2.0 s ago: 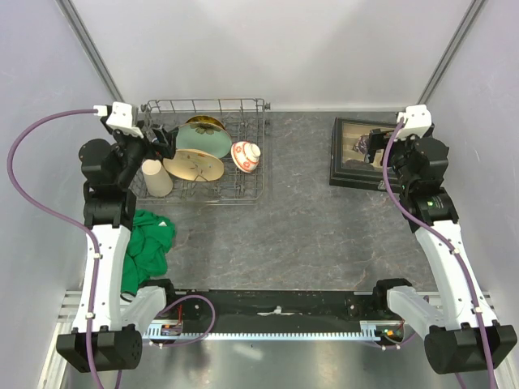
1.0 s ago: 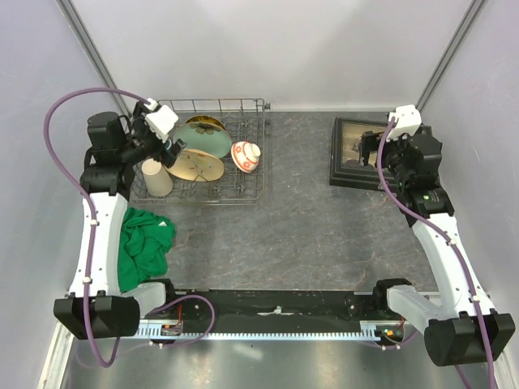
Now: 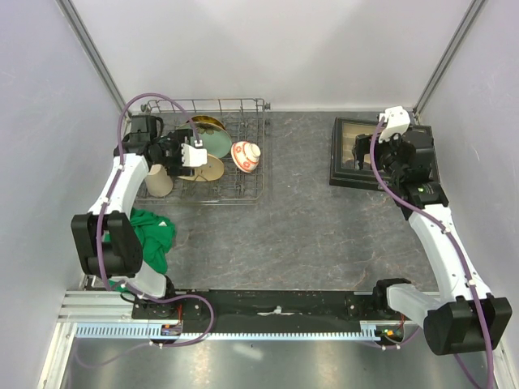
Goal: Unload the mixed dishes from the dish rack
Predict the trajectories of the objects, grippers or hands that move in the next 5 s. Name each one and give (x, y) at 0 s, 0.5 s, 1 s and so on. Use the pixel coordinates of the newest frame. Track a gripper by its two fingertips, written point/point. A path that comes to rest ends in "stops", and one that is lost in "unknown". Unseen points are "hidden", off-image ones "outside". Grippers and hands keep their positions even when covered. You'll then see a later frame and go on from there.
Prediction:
beige plate with bird pattern: (194, 165) (194, 165) (194, 167) (195, 168) (195, 167) (196, 160) (204, 154) (226, 162) (243, 172) (252, 179) (256, 183)
robot's left gripper: (190, 140)/(191, 165) (190, 139)/(189, 155) (190, 149)/(190, 156) (191, 154)/(191, 156) (192, 153)/(192, 154) (188, 147)/(188, 149) (188, 136)/(189, 138) (209, 151)/(210, 153) (227, 160)/(228, 162) (237, 169)/(238, 171) (238, 170)/(239, 174)
robot's right gripper: (354, 150)/(384, 142) (353, 151)/(382, 144) (353, 152)/(382, 144) (353, 152)/(383, 144) (353, 152)/(383, 144) (353, 152)/(383, 144) (344, 156)/(371, 146) (308, 170)/(327, 150) (280, 183)/(291, 160) (270, 181)/(276, 168) (272, 179)/(274, 174)

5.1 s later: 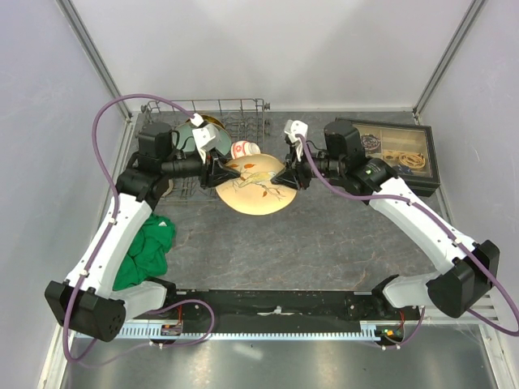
beige plate with bird pattern: (256, 184) (282, 187) (311, 202) (335, 230) (345, 227) (353, 227) (357, 230) (359, 235) (358, 238) stops
robot's left gripper: (238, 166)/(240, 174) (232, 149)/(241, 176) (227, 162)/(238, 189) (227, 172)/(237, 199) (228, 176)/(236, 202) (227, 177)/(236, 202) (227, 178)/(236, 203) (227, 178)/(236, 204) (227, 179)/(236, 205) stops
robot's right gripper: (272, 180)/(274, 175) (289, 186)/(291, 182) (328, 196)/(331, 194) (347, 225)/(348, 223) (356, 222)/(357, 220) (365, 222)/(366, 220) (369, 226)/(370, 224) (371, 231)/(372, 230) (370, 237)/(373, 235) (371, 238)/(375, 236) (373, 238)/(379, 236)

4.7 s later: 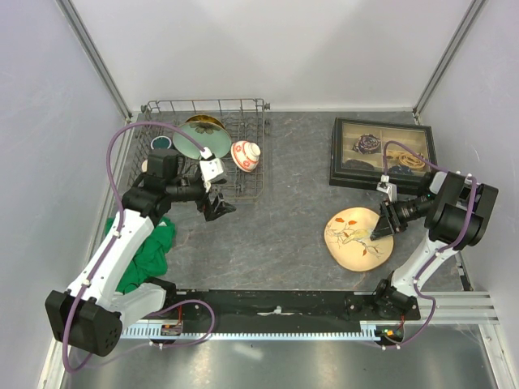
robot's left gripper: (227, 182)/(236, 208) (225, 182)/(234, 207) (215, 165)/(229, 190) (211, 135)/(221, 162) (209, 111)/(213, 139) (208, 114)/(206, 141) (209, 119)/(206, 144) (209, 119)/(206, 143) (209, 123)/(205, 144) (207, 125)/(205, 136) (207, 127)/(206, 131)
robot's right gripper: (371, 238)/(375, 236) (377, 235)/(385, 232) (390, 218)/(400, 213) (385, 208)/(397, 199) (379, 213)/(390, 205) (377, 214)/(388, 205) (377, 214)/(387, 206) (376, 215)/(386, 207) (375, 218)/(385, 210) (374, 221)/(384, 214) (374, 222)/(384, 215)

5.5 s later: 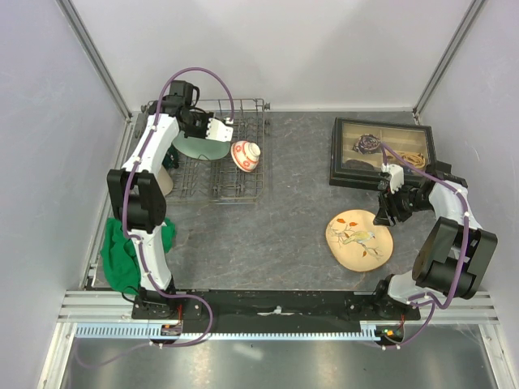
green plate with flower: (201, 143) (201, 143) (201, 143) (202, 142) (204, 138) (205, 133) (215, 142) (236, 173) (249, 183) (253, 189) (259, 194)
robot's left gripper: (206, 128)/(205, 132) (205, 129)/(204, 132) (203, 129)/(203, 131) (204, 128)/(203, 131) (204, 120)/(204, 123) (202, 116)/(202, 118) (207, 123)/(207, 126) (226, 154)/(226, 157) (241, 162)/(241, 165) (242, 172)/(243, 174) (243, 163)/(244, 172)
robot's right gripper: (374, 222)/(383, 215) (373, 223)/(383, 216) (373, 225)/(383, 217) (372, 227)/(382, 219) (372, 228)/(381, 221) (371, 229)/(381, 221) (365, 207)/(374, 195) (319, 192)/(331, 168) (276, 194)/(286, 168) (267, 185)/(272, 173) (270, 183)/(271, 180)

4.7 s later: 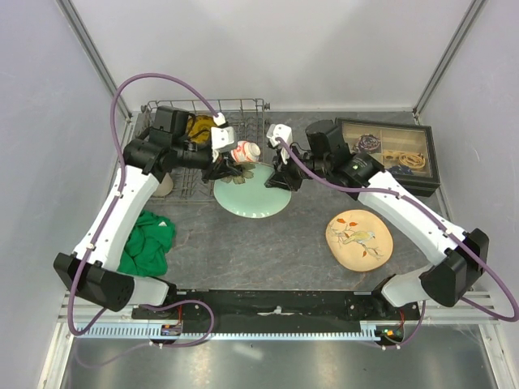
green plate with flower: (252, 190) (262, 196) (312, 196) (354, 214) (363, 224) (366, 226) (366, 227) (366, 229) stops
robot's left gripper: (242, 170)/(242, 172) (241, 154)/(244, 174) (234, 165)/(240, 191) (234, 178)/(239, 203) (234, 181)/(239, 206) (234, 184)/(238, 208) stops
robot's right gripper: (267, 181)/(268, 179) (275, 189)/(277, 186) (324, 183)/(326, 181) (369, 211)/(370, 210) (374, 221)/(375, 220) (378, 222)/(380, 221) (378, 224)/(380, 223) (378, 225)/(379, 224) (377, 226)/(380, 224) (378, 228)/(383, 227) (380, 228)/(387, 227)

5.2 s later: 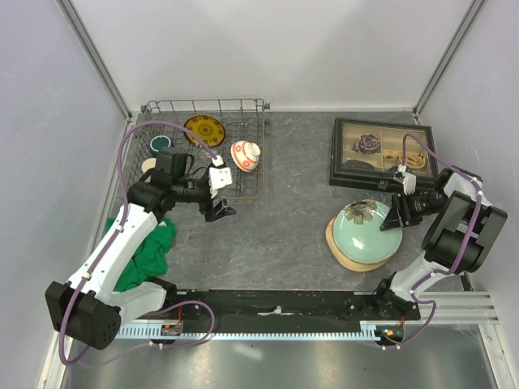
robot's right gripper: (380, 228)/(388, 226) (378, 230)/(386, 229) (376, 233)/(383, 233) (378, 233)/(387, 232) (379, 233)/(391, 231) (379, 234)/(391, 231) (377, 234)/(392, 230) (379, 232)/(396, 227) (378, 232)/(396, 227) (381, 231)/(401, 225) (383, 229)/(403, 222)

